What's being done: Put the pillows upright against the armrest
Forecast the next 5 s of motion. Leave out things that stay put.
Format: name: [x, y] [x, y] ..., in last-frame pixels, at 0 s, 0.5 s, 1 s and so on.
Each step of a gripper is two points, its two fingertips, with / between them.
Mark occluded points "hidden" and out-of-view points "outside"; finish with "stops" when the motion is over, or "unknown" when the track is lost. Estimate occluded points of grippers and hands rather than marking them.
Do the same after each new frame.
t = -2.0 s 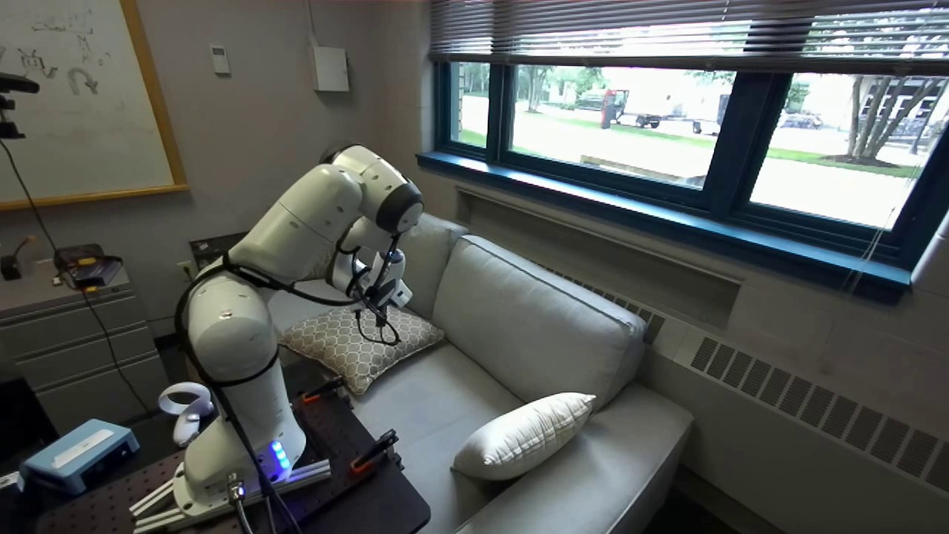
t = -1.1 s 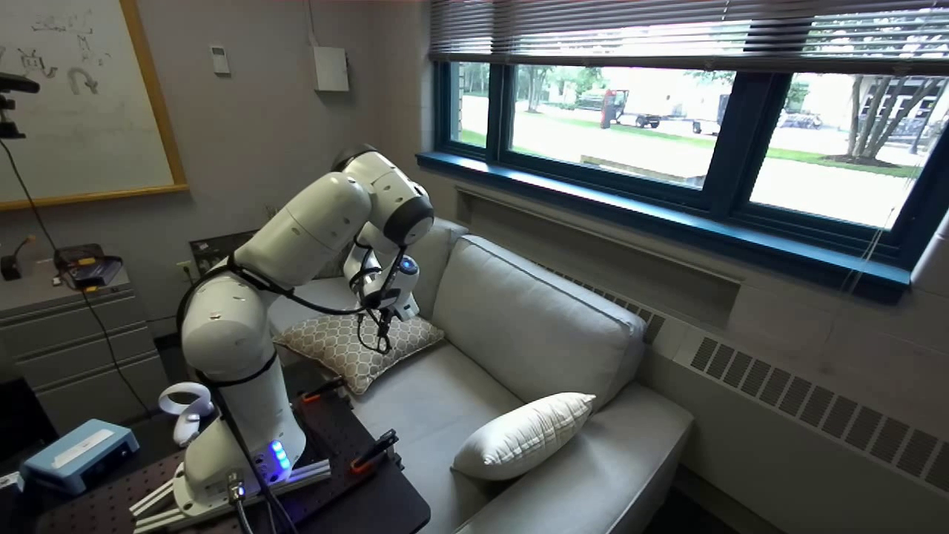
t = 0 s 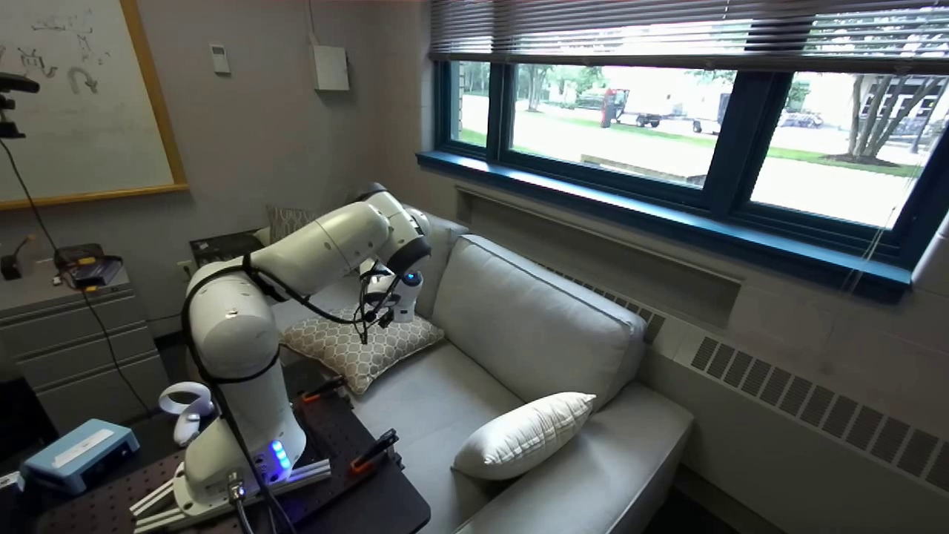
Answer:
gripper: [385, 326]/[400, 310] [393, 319]/[411, 307] [362, 337]/[378, 324] [353, 353]/[365, 340] [369, 381]/[376, 368] [387, 397]/[385, 387] [392, 396]/[389, 386] [401, 381]/[396, 372] [385, 371]/[378, 361] [386, 366]/[376, 353] [378, 356]/[367, 340]

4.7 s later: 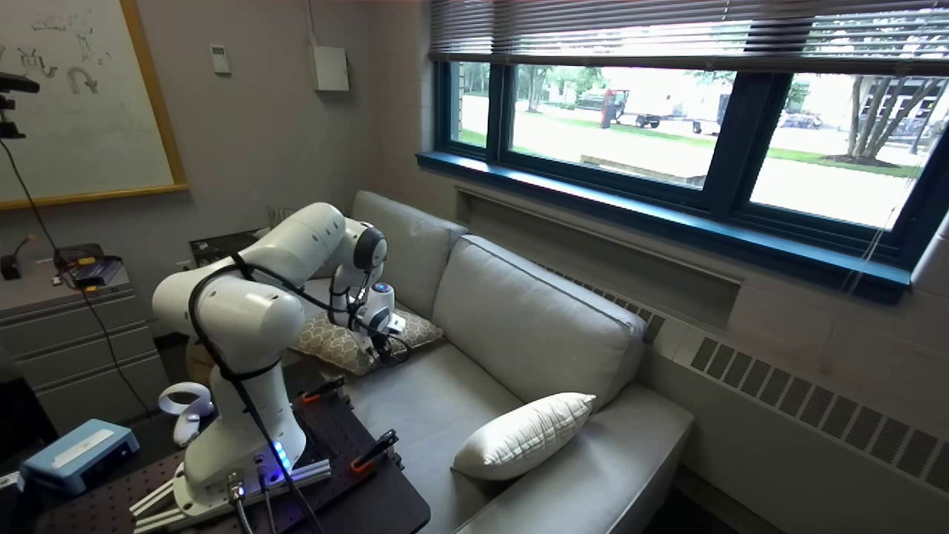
gripper: [384, 363]/[373, 348] [372, 350]/[361, 333] [371, 351]/[361, 334] [369, 350]/[364, 341] [365, 344]/[364, 342] [371, 336]/[370, 334] [392, 360]/[387, 354] [389, 363]/[376, 350] [394, 377]/[378, 363] [392, 373]/[376, 358] [387, 371]/[372, 354]

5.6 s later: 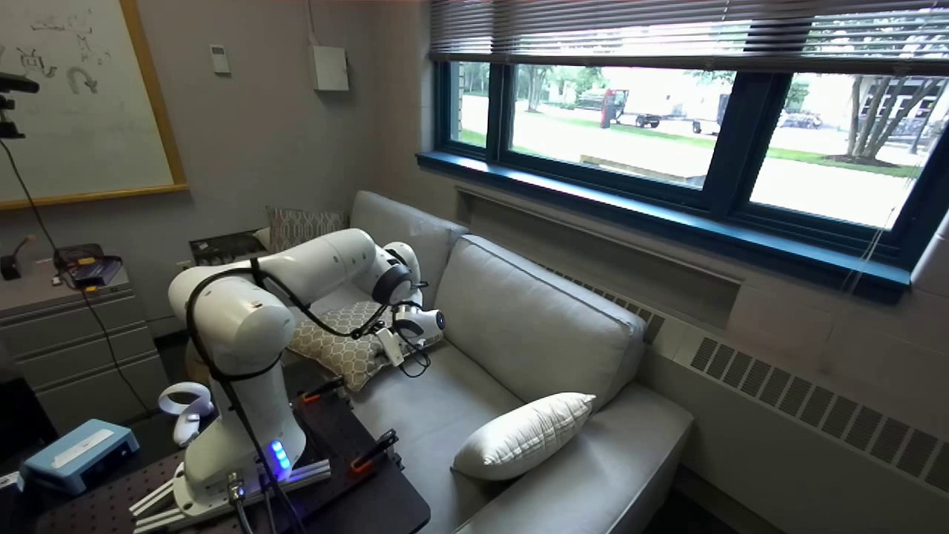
grey patterned pillow: [360, 341] [360, 341] [360, 341] [360, 341] [358, 341] [357, 340] [356, 338] [358, 335] [360, 335] [363, 332] [379, 333]
gripper: [376, 355]/[366, 335] [384, 369]/[371, 351] [382, 370]/[369, 351] [372, 369]/[359, 350] [365, 368]/[354, 351] [357, 364]/[352, 357] [353, 360]/[351, 358] [361, 353]/[360, 351] [366, 350]/[365, 348] [373, 338]/[372, 336] [416, 314]/[415, 311]

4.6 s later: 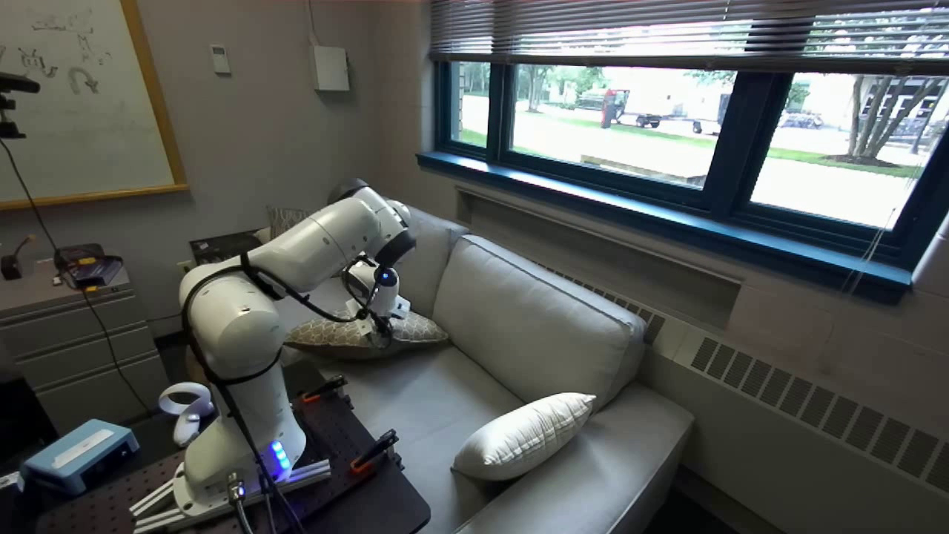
grey patterned pillow: [363, 331] [383, 334] [400, 356] [409, 368] stops
gripper: [379, 331]/[378, 329] [424, 313]/[423, 310] [453, 312]/[452, 310] [487, 292]/[487, 290] [460, 323]/[458, 315] [432, 339]/[427, 325] [433, 355]/[430, 336] [438, 346]/[435, 326] [438, 377]/[436, 357] [433, 392]/[433, 372] [429, 398]/[429, 378]

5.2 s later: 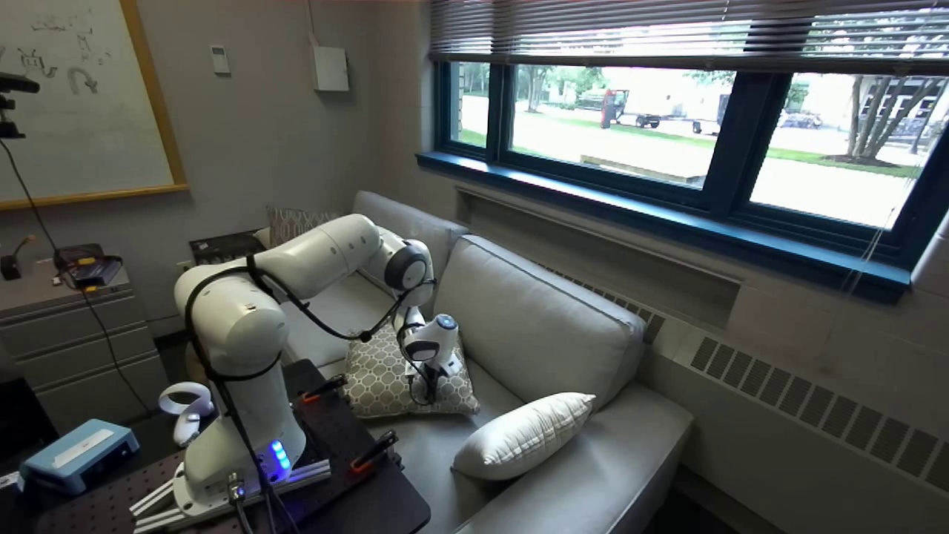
gripper: [429, 398]/[430, 381] [433, 391]/[433, 384] [444, 368]/[444, 366] [451, 322]/[451, 320] [465, 291]/[465, 289] [446, 318]/[444, 310] [437, 353]/[435, 335] [396, 380]/[400, 359] [376, 399]/[383, 378] stops

